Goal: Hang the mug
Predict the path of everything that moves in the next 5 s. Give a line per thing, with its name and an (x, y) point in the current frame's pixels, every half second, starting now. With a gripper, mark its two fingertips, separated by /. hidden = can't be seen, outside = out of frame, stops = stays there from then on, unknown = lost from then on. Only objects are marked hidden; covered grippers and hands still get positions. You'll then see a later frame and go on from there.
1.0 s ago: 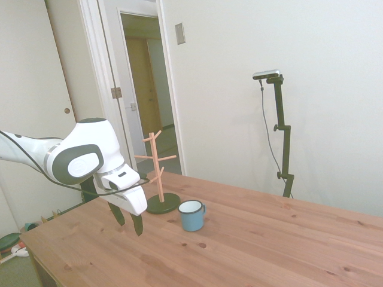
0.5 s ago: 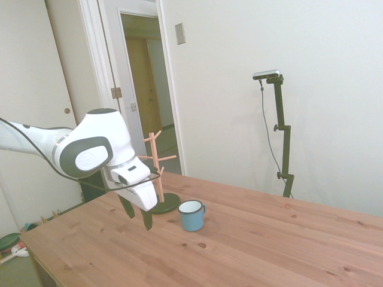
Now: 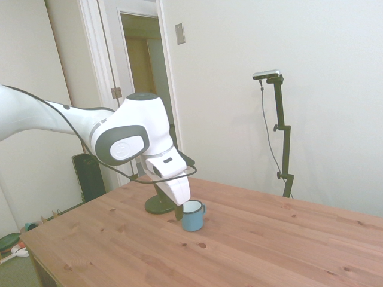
blue enamel mug: (192, 216) (192, 216) (192, 216) (192, 216) (191, 216) (191, 216) (191, 216) (190, 216) (189, 217) (193, 208) (191, 197)
gripper: (179, 216)/(165, 202) (198, 212)/(185, 197) (201, 214)/(188, 200) (198, 219)/(186, 206) (200, 225)/(188, 211) (200, 224)/(188, 211) (200, 227)/(189, 215) (198, 224)/(192, 217) (196, 221)/(195, 220) (201, 214)/(201, 214) (201, 197)/(200, 197)

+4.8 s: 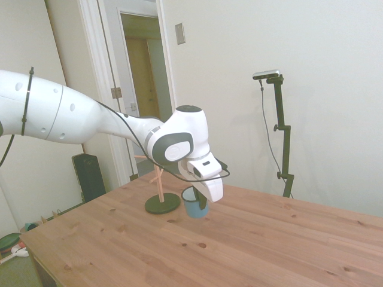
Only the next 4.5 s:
blue enamel mug: (195, 202) (185, 189) (174, 176) (175, 167) (176, 164) (169, 163) (166, 166) (167, 169) (165, 172) (164, 174)
gripper: (202, 204)/(202, 204) (194, 190)/(194, 190) (182, 177)/(182, 177) (183, 168)/(183, 168) (184, 164)/(184, 164) (177, 163)/(177, 163) (174, 165)/(174, 165) (173, 170)/(173, 170) (173, 171)/(172, 171) (176, 172)/(169, 170)

